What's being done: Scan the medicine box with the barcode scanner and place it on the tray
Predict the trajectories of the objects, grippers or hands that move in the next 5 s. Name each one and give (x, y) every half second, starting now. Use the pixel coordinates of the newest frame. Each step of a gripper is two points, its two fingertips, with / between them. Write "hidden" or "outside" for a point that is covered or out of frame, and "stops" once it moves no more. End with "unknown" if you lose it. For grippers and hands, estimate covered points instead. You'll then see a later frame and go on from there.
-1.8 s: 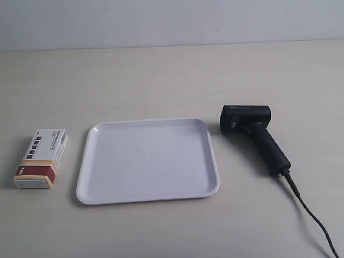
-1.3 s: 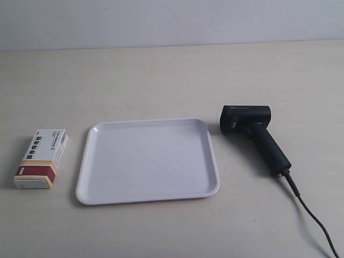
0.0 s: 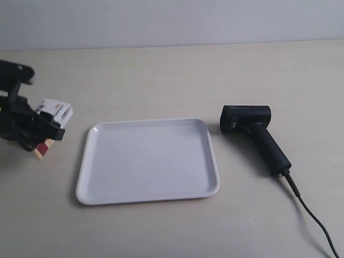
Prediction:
white and red medicine box: (49, 128) (90, 126) (123, 124) (124, 130) (125, 131) (122, 131) (122, 135) (127, 139) (129, 153) (130, 157) (130, 157)
black barcode scanner: (256, 135) (256, 135) (256, 135) (263, 133) (273, 131) (274, 130) (275, 126) (272, 118) (264, 130) (262, 135) (262, 135)
robot's left gripper: (34, 125)/(60, 133) (119, 98)/(128, 127) (121, 112)/(127, 140) (123, 117)/(128, 145) (125, 117)/(129, 146) (124, 123)/(126, 152) (124, 121)/(125, 149) (126, 122)/(127, 150) (134, 145)/(137, 169) (134, 135)/(141, 176) (113, 74)/(116, 81)
robot's right gripper: outside (307, 120)/(324, 122) (250, 137)/(287, 134) (250, 138)/(270, 135) (258, 138)/(279, 130) (258, 136)/(278, 128) (260, 133)/(279, 123) (263, 119)/(282, 107) (249, 136)/(268, 130) (239, 138)/(275, 131) (312, 45)/(315, 45)

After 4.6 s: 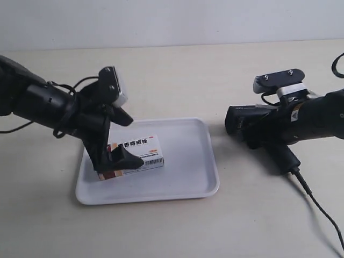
robot's left gripper: (134, 123)/(143, 166) (100, 74)/(101, 76) outside outside outside outside stops
robot's right gripper: (240, 135)/(278, 128) (336, 45)/(337, 45) outside outside outside outside outside outside outside outside outside

